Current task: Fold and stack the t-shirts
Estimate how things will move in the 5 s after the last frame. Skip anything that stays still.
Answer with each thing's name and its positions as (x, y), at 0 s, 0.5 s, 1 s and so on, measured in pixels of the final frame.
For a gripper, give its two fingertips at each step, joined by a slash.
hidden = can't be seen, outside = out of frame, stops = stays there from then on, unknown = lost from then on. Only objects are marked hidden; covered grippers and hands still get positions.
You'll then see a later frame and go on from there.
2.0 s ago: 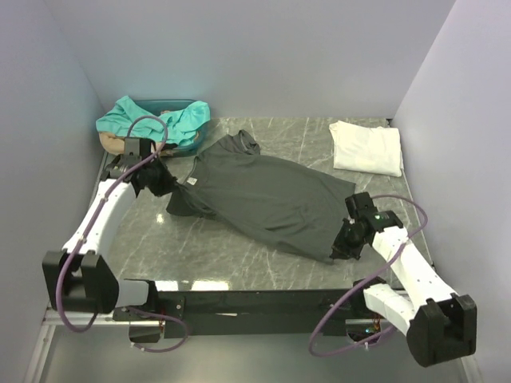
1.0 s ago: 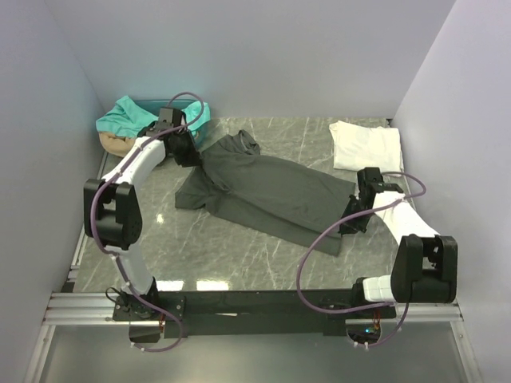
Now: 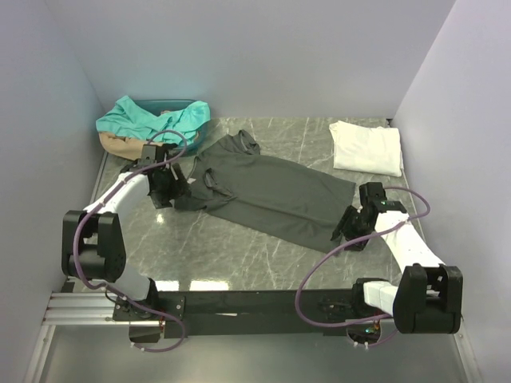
robot's left gripper: (173, 205)/(191, 195) (175, 210)/(190, 202) (178, 211)/(187, 206) (183, 207)/(183, 207) (174, 207)/(174, 207) (163, 212)/(177, 207) (197, 200)/(211, 195) (208, 195)/(221, 190) (228, 188)/(240, 184) (231, 186)/(244, 182) (202, 186)/(216, 180)
robot's right gripper: (332, 239)/(344, 248) (329, 243)/(341, 252) (328, 247)/(337, 252) (332, 252)/(332, 252) (333, 250)/(333, 250) (326, 251)/(337, 256) (315, 224)/(329, 229) (308, 226)/(322, 232) (307, 225)/(321, 231) (304, 226)/(318, 232) (295, 222)/(308, 226)

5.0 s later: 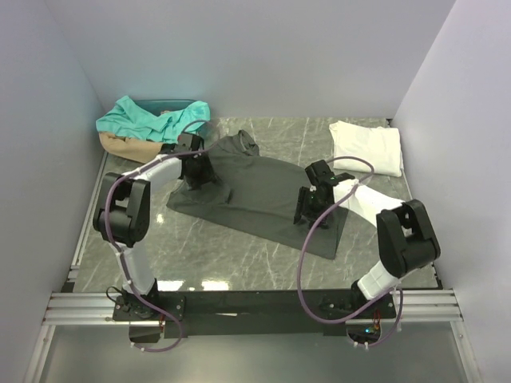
dark grey t-shirt: (263, 198) (260, 202) (258, 210) (261, 216) (261, 216) (261, 220) (259, 231) (259, 235) stops
robot's left gripper: (202, 188)/(216, 182) (196, 201)/(209, 193) (202, 224)/(216, 216) (204, 194)/(221, 185) (197, 205)/(214, 198) (196, 209)/(212, 201) (192, 227)/(207, 217) (192, 205)/(210, 194) (195, 189)/(214, 180) (196, 194)/(215, 187) (195, 198)/(214, 191)
robot's right gripper: (295, 223)/(308, 227) (292, 228)/(306, 231) (300, 242)/(314, 245) (290, 214)/(305, 217) (288, 223)/(301, 226) (287, 225)/(301, 227) (287, 237)/(300, 240) (293, 221)/(307, 224) (347, 190)/(359, 197) (345, 194)/(355, 200) (345, 197)/(351, 201)

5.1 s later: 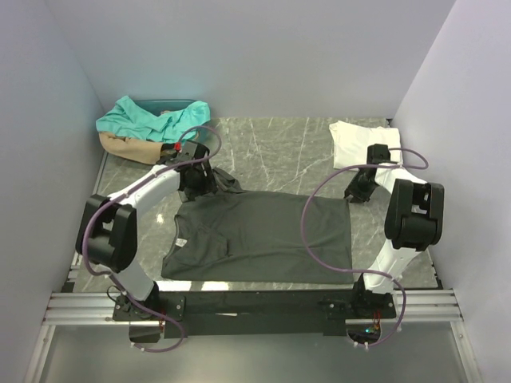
dark grey t-shirt: (259, 235) (259, 235) (259, 235) (259, 235) (259, 235) (260, 229) (260, 216) (259, 216) (259, 223) stops
robot's left gripper: (195, 199)/(214, 192) (196, 189)/(214, 183) (206, 167)/(219, 162) (208, 171)/(218, 167) (213, 170)/(218, 169) (218, 163)/(218, 163) (212, 140)/(212, 140) (203, 166)/(203, 166) (197, 182)/(197, 182) (194, 196)/(194, 196) (187, 227)/(198, 213)
robot's right gripper: (346, 198)/(350, 201) (348, 201)/(348, 201) (347, 202)/(347, 202) (347, 203)/(347, 203) (347, 203)/(347, 203) (348, 195)/(348, 195) (349, 175)/(349, 175) (346, 184)/(346, 184) (348, 194)/(348, 194) (349, 207)/(349, 207) (345, 212)/(350, 215)

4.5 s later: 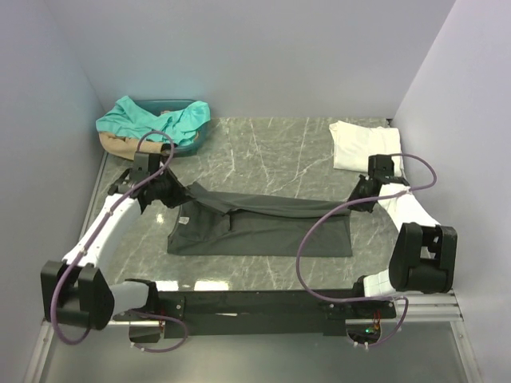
robot's left gripper: (194, 196)/(194, 196) (186, 228)/(197, 214) (187, 206)/(201, 193) (184, 194)/(199, 183) (187, 192)/(197, 186) (189, 190)/(193, 188) (179, 195)/(182, 193) (190, 186)/(195, 183) (193, 192)/(196, 190) (189, 194)/(189, 194) (182, 207)/(182, 207)
robot's right gripper: (350, 207)/(350, 207) (344, 212)/(351, 215) (344, 194)/(353, 199) (342, 196)/(350, 201) (342, 202)/(350, 207) (346, 205)/(347, 206) stops

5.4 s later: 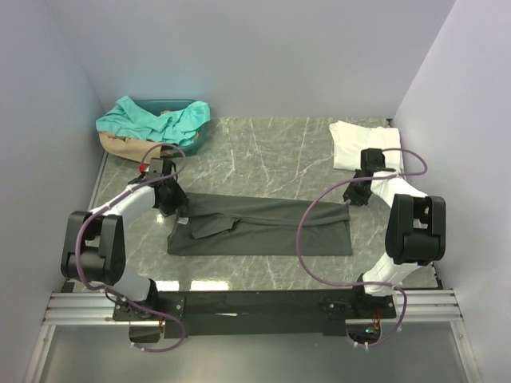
robot's left gripper: (176, 211)/(186, 204) (183, 203)/(198, 192) (188, 223)/(206, 212) (190, 230)/(207, 219) (189, 232)/(207, 221) (187, 236)/(204, 225) (190, 233)/(204, 225) (199, 231)/(202, 229) (199, 233)/(199, 233) (199, 240)/(202, 238) (197, 232)/(212, 220)
robot's right gripper: (346, 200)/(350, 202) (327, 175)/(333, 177) (239, 220)/(244, 220) (226, 228)/(234, 228) (228, 232)/(235, 231) (229, 230)/(231, 230) (230, 228)/(230, 228) (232, 227)/(232, 227) (234, 230)/(234, 230) (237, 232)/(237, 232) (256, 219)/(261, 219)

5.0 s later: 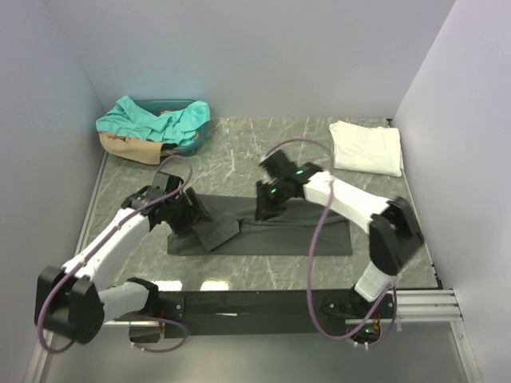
dark grey t-shirt: (259, 227) (259, 227) (259, 227) (259, 227) (265, 222) (267, 214) (267, 214) (268, 213) (273, 204) stops
robot's left gripper: (197, 232)/(212, 220) (205, 226)/(221, 215) (204, 231)/(220, 221) (204, 232)/(220, 221) (209, 215)/(226, 207) (214, 186)/(232, 181) (214, 203)/(231, 196) (215, 203)/(233, 196) (225, 183)/(242, 178) (232, 171)/(249, 170) (243, 166)/(260, 167)
robot's right gripper: (257, 219)/(262, 219) (324, 193)/(328, 195) (330, 219)/(334, 221) (331, 220)/(335, 222) (338, 226)/(343, 229) (341, 227)/(347, 230) (329, 233)/(336, 236) (329, 241)/(336, 244) (319, 246)/(326, 248) (298, 253)/(305, 254) (278, 257)/(284, 257)

